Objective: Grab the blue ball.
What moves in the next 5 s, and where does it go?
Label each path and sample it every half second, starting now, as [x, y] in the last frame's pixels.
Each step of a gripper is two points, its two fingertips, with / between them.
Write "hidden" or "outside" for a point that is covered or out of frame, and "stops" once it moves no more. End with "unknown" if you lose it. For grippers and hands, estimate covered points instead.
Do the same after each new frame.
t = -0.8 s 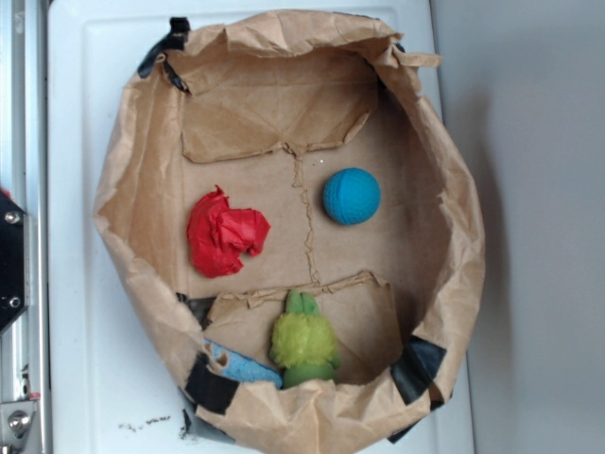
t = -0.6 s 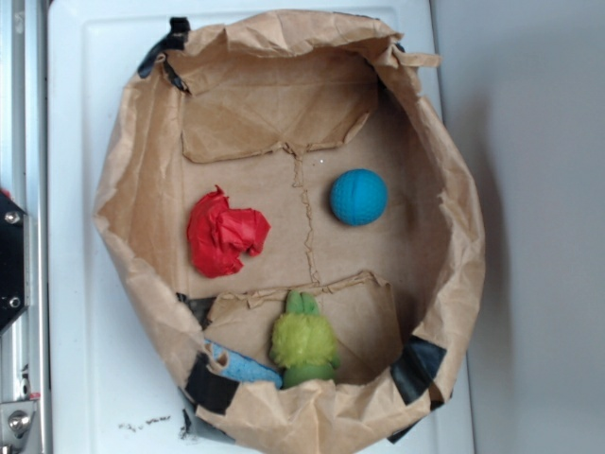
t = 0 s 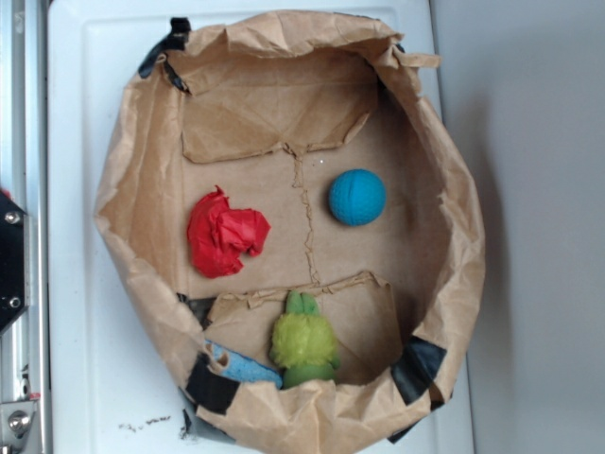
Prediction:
black robot gripper: outside outside outside [151, 199]/[151, 322] [354, 184]/[354, 307] [365, 184]/[365, 307] [355, 171]/[355, 291] [315, 139]/[318, 249] [339, 154]/[338, 254] [362, 166]/[366, 255] [358, 162]/[369, 242]

